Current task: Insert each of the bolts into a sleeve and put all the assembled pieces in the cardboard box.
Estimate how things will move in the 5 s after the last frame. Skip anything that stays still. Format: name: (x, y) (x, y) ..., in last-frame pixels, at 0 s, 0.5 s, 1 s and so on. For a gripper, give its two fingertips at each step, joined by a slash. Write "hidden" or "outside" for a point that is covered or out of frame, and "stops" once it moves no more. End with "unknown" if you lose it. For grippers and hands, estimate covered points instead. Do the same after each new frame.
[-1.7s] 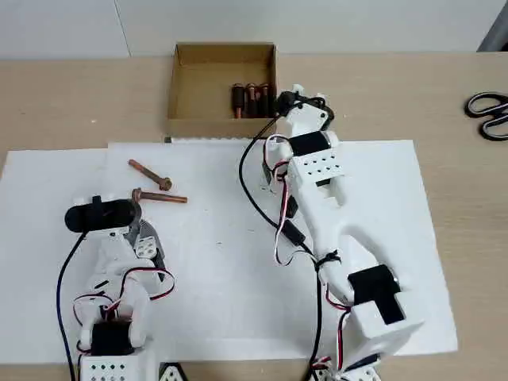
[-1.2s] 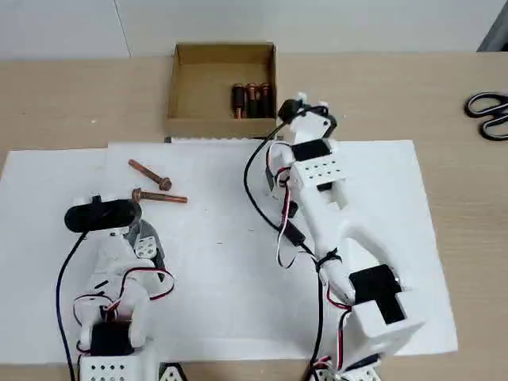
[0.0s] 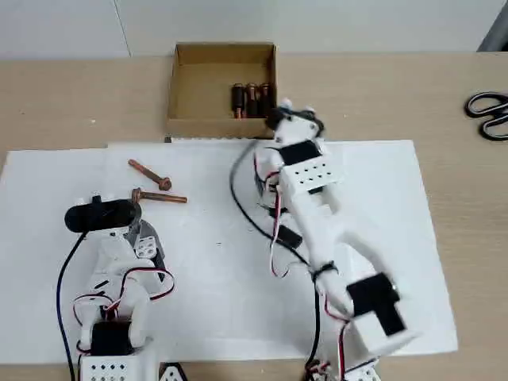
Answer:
copper bolt: (158, 197) (158, 197) (158, 197) (158, 197) (158, 197) (158, 197) (158, 197) (158, 197) (159, 196) (160, 197) (151, 173)
black sleeve: (277, 206) hidden hidden (355, 249) (371, 248) (377, 248) (378, 249) (376, 251) (375, 252) (375, 252) (362, 250)
left gripper: (136, 220)/(143, 220) (128, 213)/(135, 213) (126, 194)/(132, 193) (130, 176)/(136, 171) (131, 188)/(140, 175) (136, 198)/(148, 175) (139, 206)/(152, 179) (137, 206)/(149, 182) (140, 205)/(152, 184) (146, 201)/(155, 187) (136, 166)/(144, 156)
right gripper: (268, 205)/(285, 199) (293, 215)/(309, 209) (318, 233)/(335, 226) (341, 250)/(360, 244) (355, 248)/(376, 244) (360, 248)/(381, 244) (361, 248)/(383, 245) (360, 250)/(381, 247) (360, 251)/(380, 248) (360, 251)/(380, 248) (347, 251)/(368, 246)

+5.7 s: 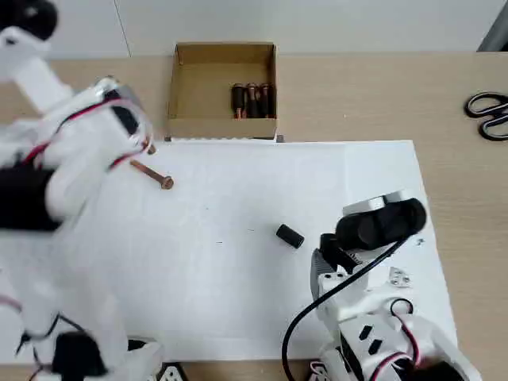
copper bolt: (129, 115) (108, 182) (133, 202) (175, 207) (190, 219) (197, 221) (203, 236) (211, 239) (219, 243) (233, 241) (275, 213)
black sleeve: (332, 248) (317, 244) (272, 240) (225, 247) (221, 248) (220, 248) (219, 248) (222, 247) (225, 247) (227, 247) hidden
left gripper: (108, 89)/(118, 83) (95, 167)/(107, 160) (118, 191)/(129, 184) (161, 198)/(173, 190) (173, 206)/(187, 198) (182, 208)/(195, 200) (191, 226)/(205, 221) (186, 228)/(209, 226) (181, 229)/(214, 232) (170, 228)/(206, 233) (138, 215)/(151, 215)
right gripper: (317, 250)/(340, 244) (303, 248)/(325, 240) (260, 244)/(279, 234) (217, 255)/(233, 240) (213, 256)/(229, 239) (212, 256)/(229, 237) (212, 254)/(227, 236) (214, 254)/(229, 236) (216, 255)/(232, 236) (225, 249)/(242, 231) (265, 221)/(282, 207)

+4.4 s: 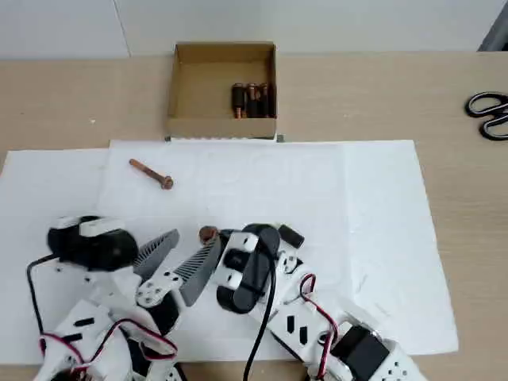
copper bolt: (225, 246) (267, 219) hidden hidden hidden hidden hidden hidden (227, 102) stops
black sleeve: (227, 247) hidden hidden hidden hidden hidden hidden hidden (227, 101) stops
left gripper: (176, 230)/(217, 237) (144, 218)/(162, 219) (140, 220)/(147, 219) (146, 224)/(152, 223) stops
right gripper: (217, 255)/(233, 236) (257, 226)/(274, 211) (261, 174)/(279, 164) (234, 116)/(251, 109) (219, 98)/(235, 92) (215, 101)/(233, 95) (217, 103)/(239, 96) (226, 94)/(249, 85) (243, 98)/(267, 88) (259, 152)/(283, 141) (266, 196)/(289, 187)

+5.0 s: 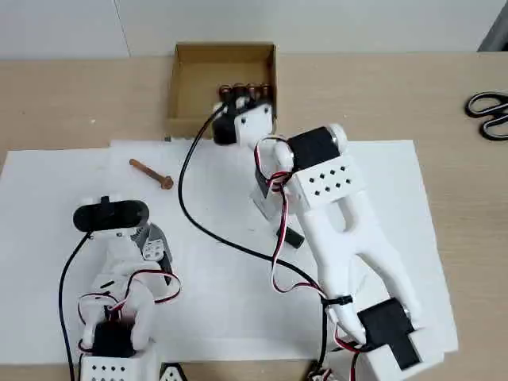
black sleeve: (290, 236) hidden hidden hidden (292, 236) (295, 210) hidden hidden hidden hidden hidden
left gripper: (146, 224)/(152, 223) (146, 224)/(152, 223) (146, 224)/(152, 223) (146, 224)/(152, 223) (146, 224)/(152, 223) (146, 224)/(152, 223) (146, 224)/(152, 223) (141, 204)/(148, 204) (137, 178)/(144, 179) (136, 163)/(141, 168) (138, 160)/(138, 175)
right gripper: (266, 196)/(289, 187) (269, 212)/(294, 202) (272, 227)/(299, 218) (278, 234)/(299, 224) (283, 239)/(297, 227) (285, 213)/(299, 202) (296, 197)/(313, 188) (327, 216)/(345, 212) (361, 238)/(379, 238) (372, 240)/(390, 241) (380, 244)/(399, 246)

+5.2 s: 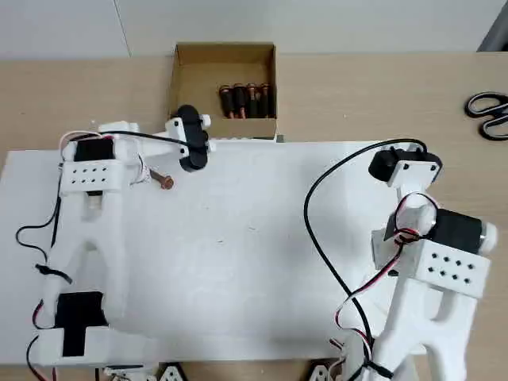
left gripper: (140, 159)/(138, 179) (148, 162)/(144, 186) (152, 164)/(147, 187) (153, 164)/(148, 189) (155, 164)/(149, 191) (156, 164)/(150, 193) (159, 164)/(156, 190) (164, 162)/(162, 185) (168, 166)/(167, 177) (166, 170)/(167, 179) (183, 166)/(190, 173)

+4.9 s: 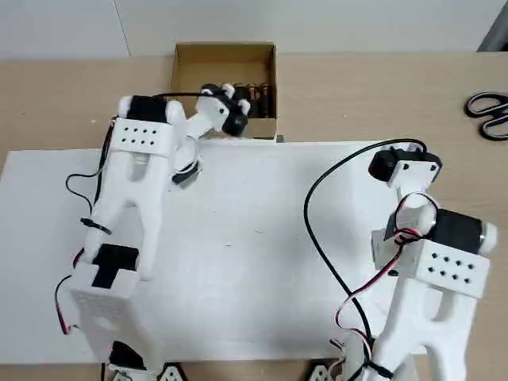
copper bolt: hidden (180, 190) (192, 207) (191, 208) (191, 208) (191, 207) (187, 199) (177, 171) (157, 163) (145, 192) (152, 223)
black sleeve: hidden hidden hidden hidden hidden hidden hidden hidden (390, 254) (355, 253) (347, 254)
left gripper: (183, 164)/(190, 171) (183, 174)/(192, 178) (191, 189)/(206, 194) (183, 205)/(201, 214) (184, 202)/(201, 209) (188, 196)/(203, 202) (187, 188)/(196, 194) (177, 156)/(187, 160) (152, 143)/(164, 143) (134, 173)/(148, 170) (137, 211)/(150, 205)
right gripper: (386, 246)/(404, 248) (386, 246)/(404, 248) (386, 246)/(404, 248) (385, 249)/(403, 251) (384, 250)/(402, 252) (384, 250)/(402, 252) (385, 251)/(404, 253) (389, 254)/(408, 254) (379, 252)/(400, 250) (342, 245)/(365, 243) (334, 245)/(356, 243)

